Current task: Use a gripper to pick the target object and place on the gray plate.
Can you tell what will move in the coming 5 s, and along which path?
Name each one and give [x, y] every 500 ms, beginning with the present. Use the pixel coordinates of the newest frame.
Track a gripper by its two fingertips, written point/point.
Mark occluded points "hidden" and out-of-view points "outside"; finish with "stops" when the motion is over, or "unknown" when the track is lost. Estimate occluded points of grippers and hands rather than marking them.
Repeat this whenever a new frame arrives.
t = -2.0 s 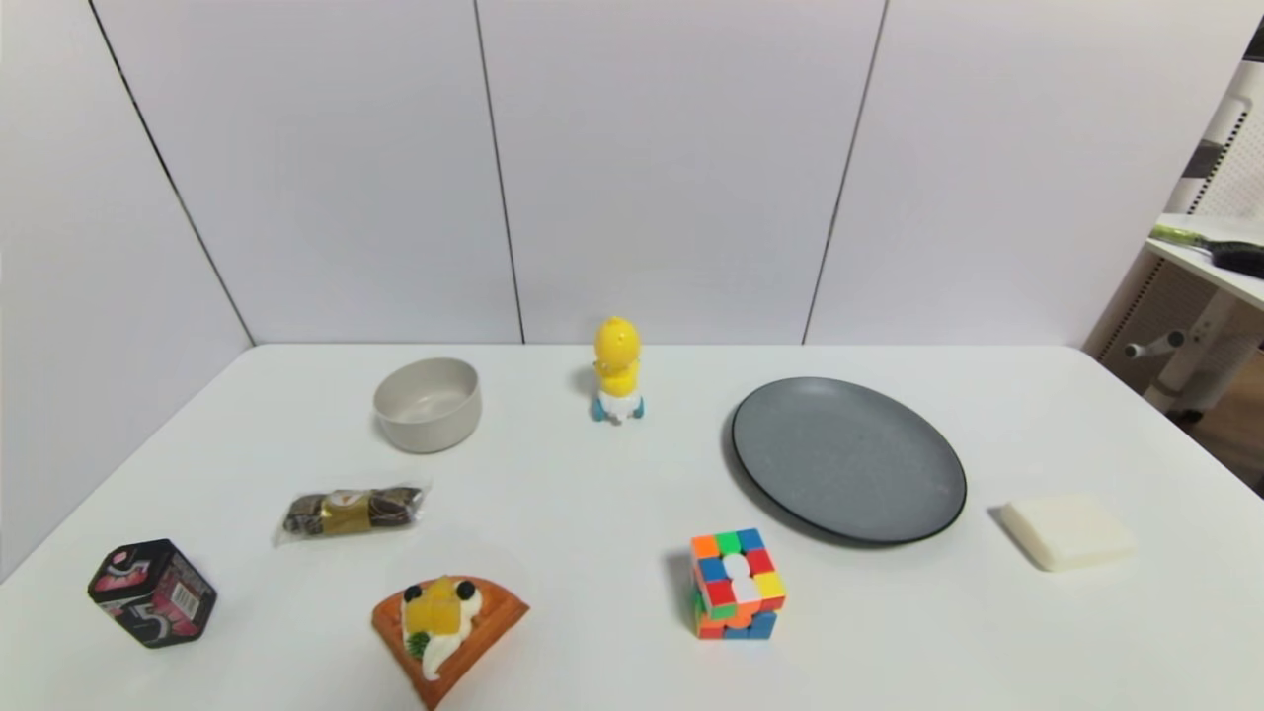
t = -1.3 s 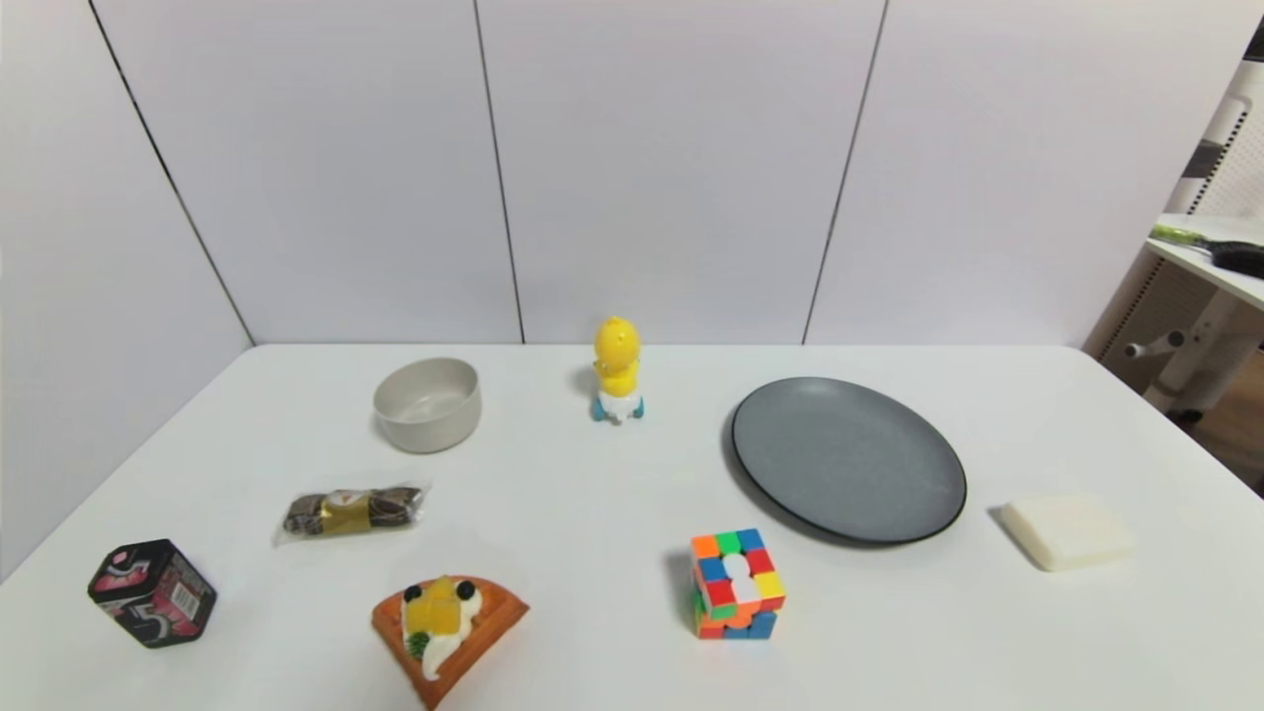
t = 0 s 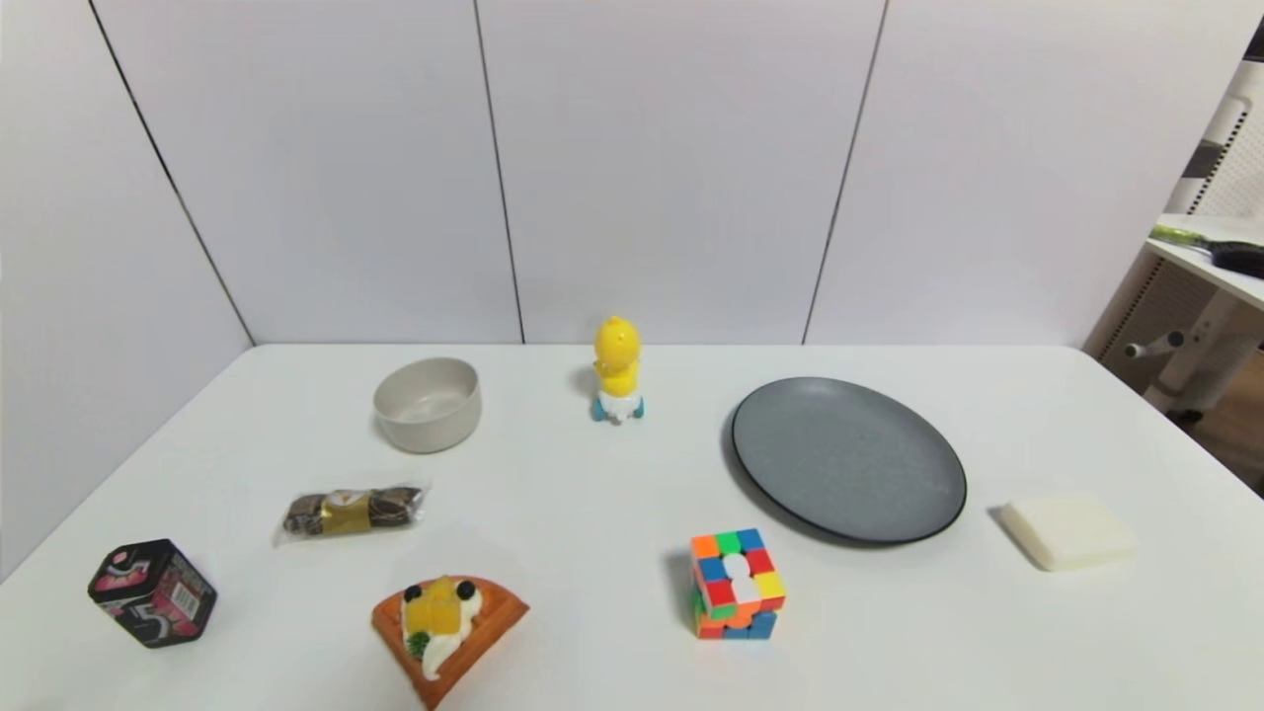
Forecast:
robot's left gripper: outside outside/[113, 662] [215, 514]/[313, 606] [399, 460]/[481, 544] [520, 425]/[602, 490] [579, 405]/[666, 454] [580, 396]/[668, 425] [601, 379]/[685, 399] [584, 376]/[665, 395] [573, 360]/[652, 378] [583, 350]/[660, 367]

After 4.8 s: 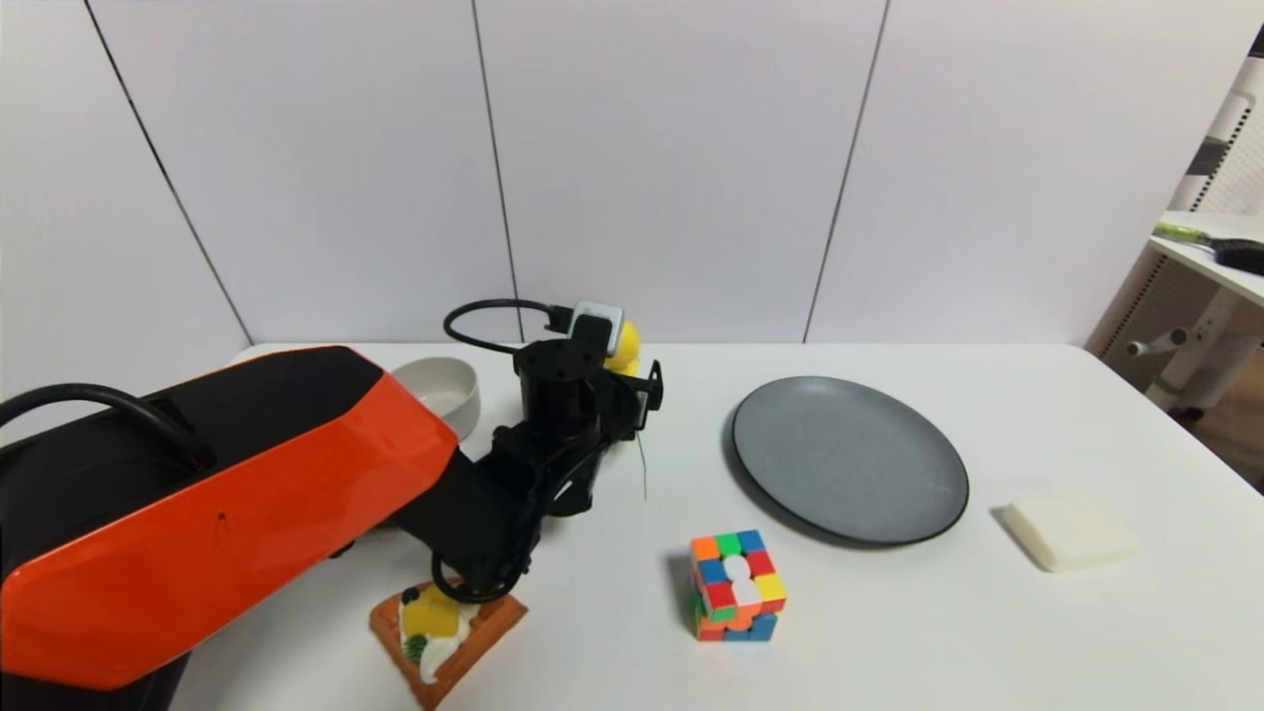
yellow duck toy: [618, 371] [618, 371] [618, 371] [618, 371] [617, 371] [613, 361] [617, 343] [655, 329] [730, 322] [805, 345] [850, 381]
robot's left gripper: [580, 348]/[658, 365] [583, 351]/[659, 367] [582, 346]/[657, 362] [580, 340]/[654, 354] [586, 341]/[645, 352] [610, 345]/[624, 347] [610, 340]/[625, 343] [636, 314]/[652, 318] [718, 303]/[735, 309] [811, 339]/[828, 347] [843, 377]/[860, 387]

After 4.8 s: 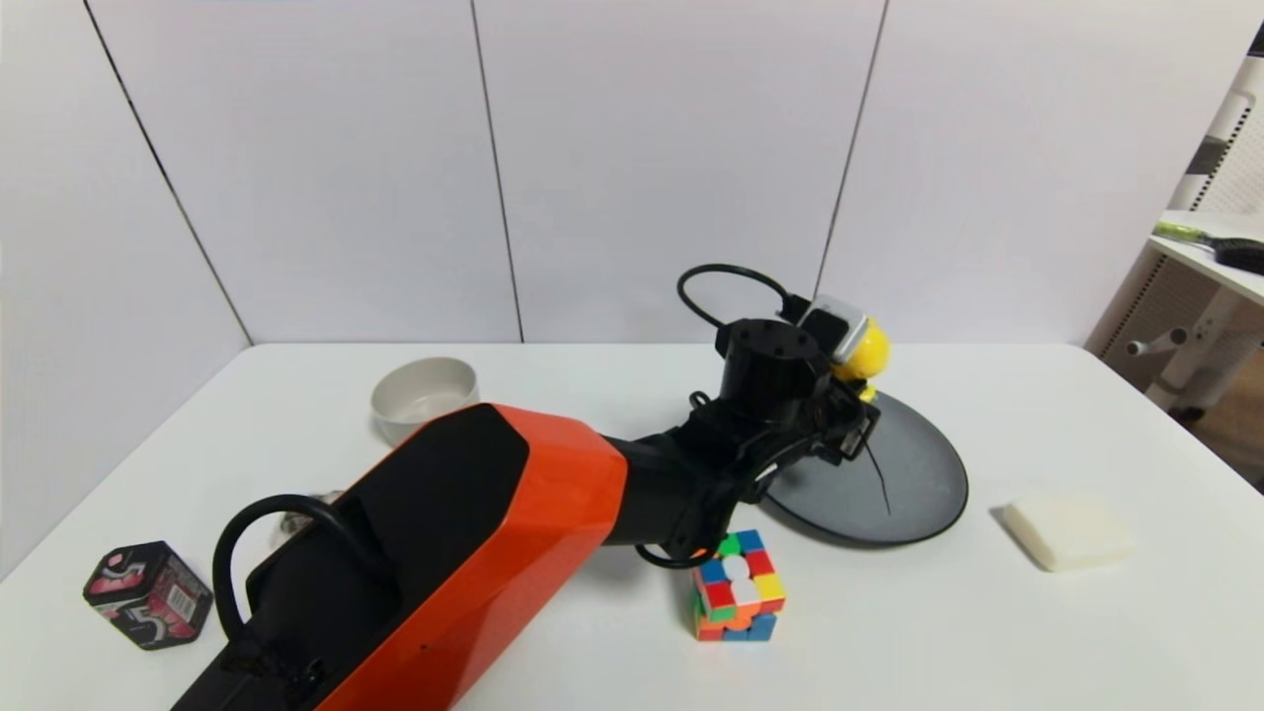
robot's left gripper: [840, 368]/[856, 378] [843, 380]/[860, 389] [825, 373]/[879, 403] [801, 359]/[881, 405] [653, 345]/[756, 416] [292, 360]/[402, 427] outside/[115, 510] outside/[37, 665] outside outside outside

